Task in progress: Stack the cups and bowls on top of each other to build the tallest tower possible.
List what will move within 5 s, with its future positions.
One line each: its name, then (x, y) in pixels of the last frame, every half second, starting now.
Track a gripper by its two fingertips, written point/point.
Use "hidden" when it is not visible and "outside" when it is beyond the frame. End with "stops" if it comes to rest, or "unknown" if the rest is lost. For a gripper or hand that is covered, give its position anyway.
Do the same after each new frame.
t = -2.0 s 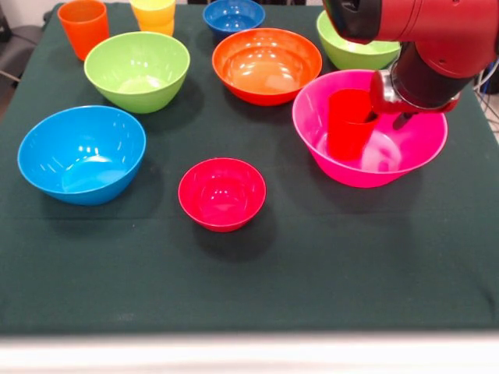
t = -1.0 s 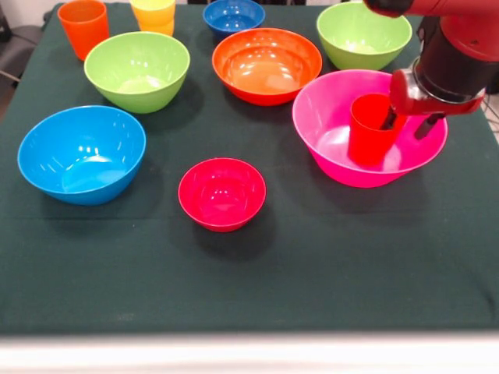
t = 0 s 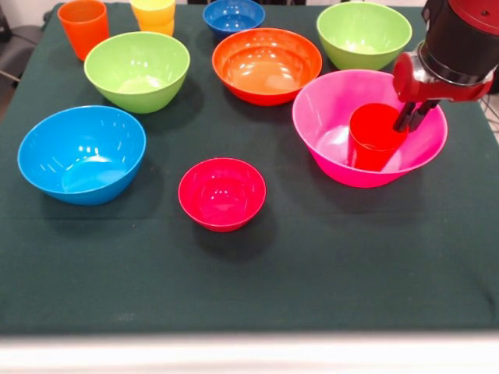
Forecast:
red cup: (377, 138) (384, 139) (382, 137) (370, 135) (360, 134) (362, 133) (364, 132) stops
gripper: (407, 133)/(407, 133) (415, 133)/(415, 133) (415, 130)/(415, 130) (402, 127)/(402, 127) (390, 125)/(390, 125) (392, 126)/(392, 126) (396, 126)/(396, 126) (396, 127)/(396, 127) (396, 124)/(396, 124) stops

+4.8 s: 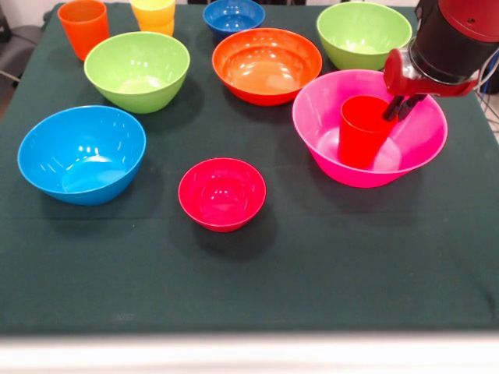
red cup: (365, 131) (365, 130) (365, 127) (364, 125) (364, 125) (367, 124) stops
gripper: (396, 123)/(396, 123) (396, 122)/(396, 122) (394, 117)/(394, 117) (395, 116)/(393, 116) (405, 121)/(379, 120) (401, 122)/(374, 122) (401, 110)/(374, 109) (410, 102)/(382, 102) (420, 102)/(391, 102) (419, 96)/(389, 95) (335, 101)/(303, 97)

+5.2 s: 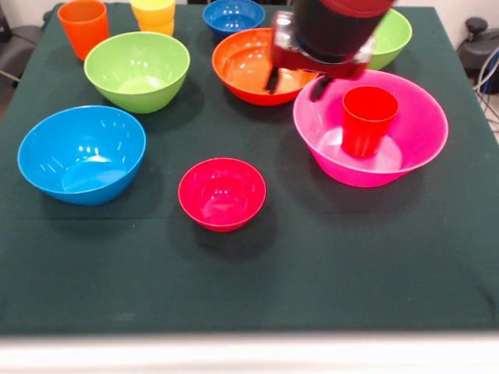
small red bowl: (222, 195) (222, 195) (222, 195) (222, 195) (222, 195) (222, 195) (222, 195) (218, 197) (192, 202) (189, 219) (188, 219)
gripper: (324, 101)/(291, 96) (276, 103)/(244, 96) (272, 104)/(240, 97) (275, 112)/(243, 106) (263, 126)/(231, 119) (240, 128)/(208, 121) (220, 146)/(189, 140) (233, 166)/(203, 163) (245, 180)/(215, 177) (248, 182)/(218, 179) (250, 182)/(221, 179)

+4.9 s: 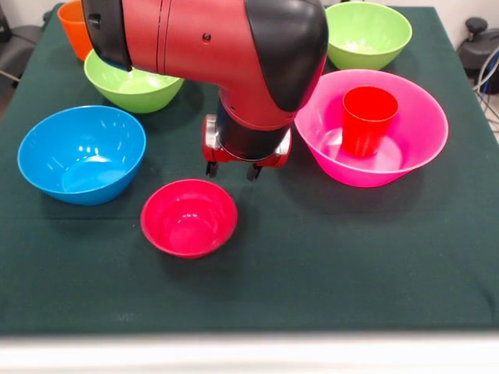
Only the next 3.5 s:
small red bowl: (189, 218) (186, 221) (186, 221) (186, 221) (186, 221) (186, 221) (186, 221) (212, 211)
gripper: (250, 182)/(221, 179) (248, 174)/(217, 171) (246, 164)/(213, 161) (249, 168)/(214, 169) (260, 180)/(226, 183) (261, 191)/(229, 194) (261, 203)/(229, 207) (267, 230)/(236, 234)

